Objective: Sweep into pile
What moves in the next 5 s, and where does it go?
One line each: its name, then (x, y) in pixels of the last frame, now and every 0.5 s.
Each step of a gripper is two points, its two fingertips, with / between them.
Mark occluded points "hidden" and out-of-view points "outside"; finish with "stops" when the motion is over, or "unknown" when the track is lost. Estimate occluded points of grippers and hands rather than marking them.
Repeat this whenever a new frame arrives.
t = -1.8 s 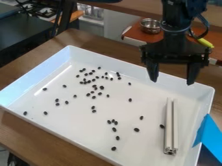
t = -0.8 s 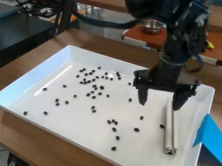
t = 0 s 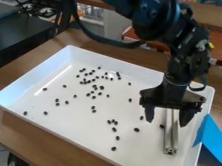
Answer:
silver aluminum bar: (171, 126) (171, 126) (171, 125) (148, 125) (118, 118) (84, 110) (61, 101) (54, 93) (113, 97) (154, 102) (155, 104)
black beans: (95, 94) (95, 94) (95, 94) (94, 94) (92, 93) (82, 91) (73, 90) (66, 91) stops
black robot gripper: (150, 122)/(182, 127) (158, 126)/(180, 128) (162, 128)/(178, 129) (141, 127)/(155, 129) (112, 120)/(126, 122) (75, 109)/(87, 111) (51, 99)/(63, 102) (45, 90)/(58, 92) (104, 97)/(118, 98) (147, 104)/(162, 105) (148, 107)/(162, 108)

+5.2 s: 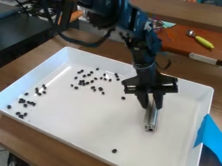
silver aluminum bar: (153, 104) (143, 99) (109, 87) (75, 86) (56, 92) (73, 88) (90, 84) (101, 79) (83, 75) (83, 75) (95, 78)
black beans: (66, 91) (66, 91) (64, 90) (53, 90) (47, 91) (48, 89) (50, 88) stops
black robot gripper: (145, 108)/(159, 109) (135, 102)/(148, 102) (102, 89)/(112, 87) (68, 86)/(78, 85) (46, 92)/(58, 91) (63, 88)/(75, 87) (81, 84)/(92, 82) (92, 80)/(102, 78) (74, 76)/(85, 73) (74, 76)/(85, 73) (86, 79)/(96, 76)

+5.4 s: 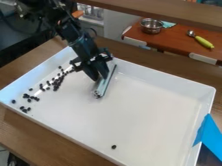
silver aluminum bar: (105, 80) (89, 74) (82, 68) (120, 79) (156, 123) (148, 136) (116, 124) (83, 112) (73, 104) (69, 97) (66, 93)
black robot gripper: (96, 81)/(106, 78) (80, 75)/(90, 73) (74, 70)/(83, 67) (110, 84)/(121, 80) (143, 125)/(157, 125) (137, 137)/(150, 138) (105, 125)/(117, 126) (72, 113)/(83, 114) (62, 104)/(74, 106) (58, 96)/(70, 98) (55, 91)/(67, 94)

